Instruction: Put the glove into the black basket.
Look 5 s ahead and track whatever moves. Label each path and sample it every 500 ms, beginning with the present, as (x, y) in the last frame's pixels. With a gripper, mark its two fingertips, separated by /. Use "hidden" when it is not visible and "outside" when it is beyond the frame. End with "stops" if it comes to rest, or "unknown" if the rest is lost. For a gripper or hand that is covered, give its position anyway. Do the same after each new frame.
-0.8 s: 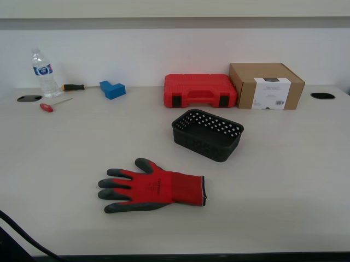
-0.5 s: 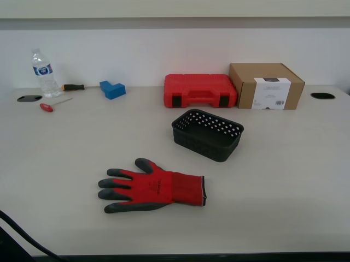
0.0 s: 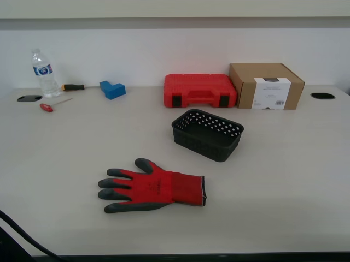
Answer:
robot's right gripper: outside outside outside outside (174, 53)/(174, 53) (153, 100)/(153, 100) (171, 121)/(171, 121) (159, 168)/(159, 168) (149, 167)/(149, 166) (162, 177)/(171, 164) (163, 184)/(169, 174)

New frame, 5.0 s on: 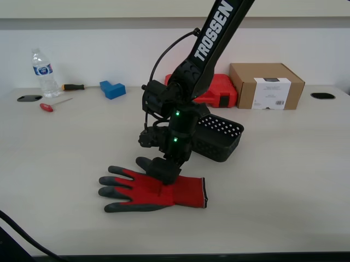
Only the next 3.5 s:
red and black work glove: (154, 189) (154, 186) (160, 123) (185, 122) (207, 123) (209, 130) stops
robot's right gripper: (163, 184)/(169, 174) (163, 172)/(163, 171) (159, 105)/(159, 105) (203, 80)/(203, 80) (207, 114)/(207, 114) (213, 126)/(213, 126) (210, 128)/(216, 127) (207, 89)/(219, 87)

